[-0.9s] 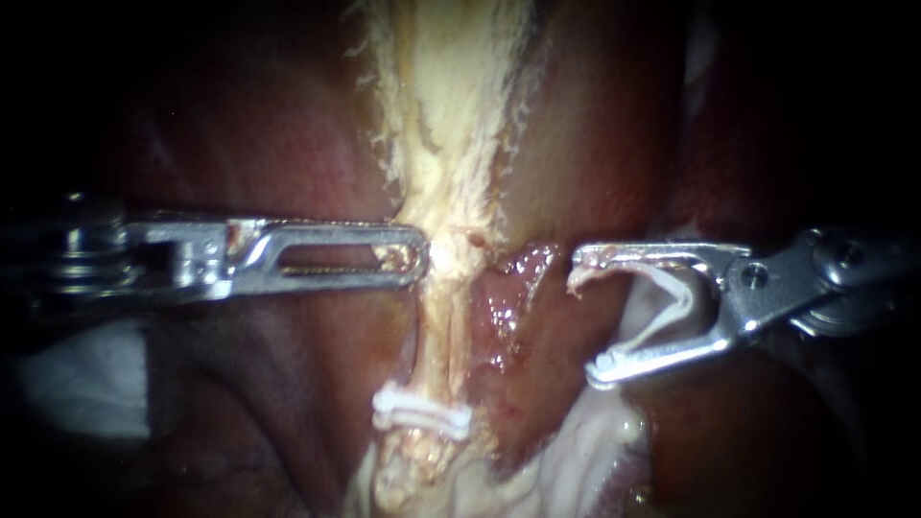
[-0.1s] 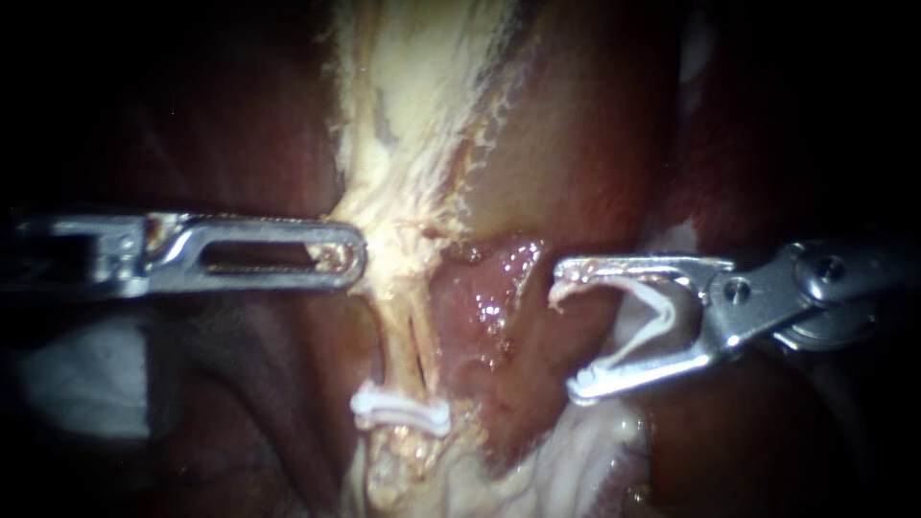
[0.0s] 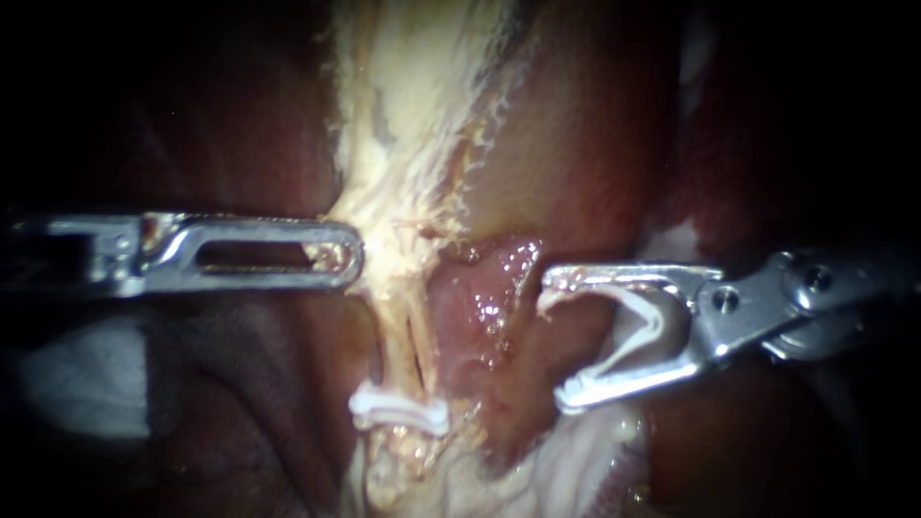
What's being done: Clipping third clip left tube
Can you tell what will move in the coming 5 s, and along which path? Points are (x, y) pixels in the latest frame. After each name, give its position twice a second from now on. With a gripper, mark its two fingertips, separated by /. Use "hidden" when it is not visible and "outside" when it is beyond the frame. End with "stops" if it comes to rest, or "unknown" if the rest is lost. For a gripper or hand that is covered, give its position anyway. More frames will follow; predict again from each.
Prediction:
white open surgical clip: (612, 337) (521, 388) (465, 377) (439, 378) (424, 378) (430, 364) (423, 371) (397, 407) (378, 420) (385, 372) (389, 344)
pale tube with attached clips: (399, 350) (397, 351) (389, 354) (375, 356) (367, 357) (367, 355) (368, 360) (368, 365) (370, 367) (377, 360) (381, 355)
left gripper: (363, 256)/(360, 249) (360, 260)/(357, 253) (357, 266)/(354, 259) (354, 268)/(351, 261) (351, 270)/(348, 263) (350, 273)/(347, 266) (353, 279)/(350, 272) (354, 275)/(351, 267) (355, 272)/(353, 265) (361, 273)/(358, 266) (364, 273)/(361, 266)
right gripper: (543, 301)/(560, 401) (452, 354)/(468, 450) (406, 347)/(416, 432) (383, 350)/(392, 431) (371, 351)/(378, 430) (380, 335)/(386, 414) (384, 341)/(373, 424) (345, 381)/(354, 465) (319, 396)/(340, 479) (323, 348)/(338, 423) (325, 319)/(337, 390)

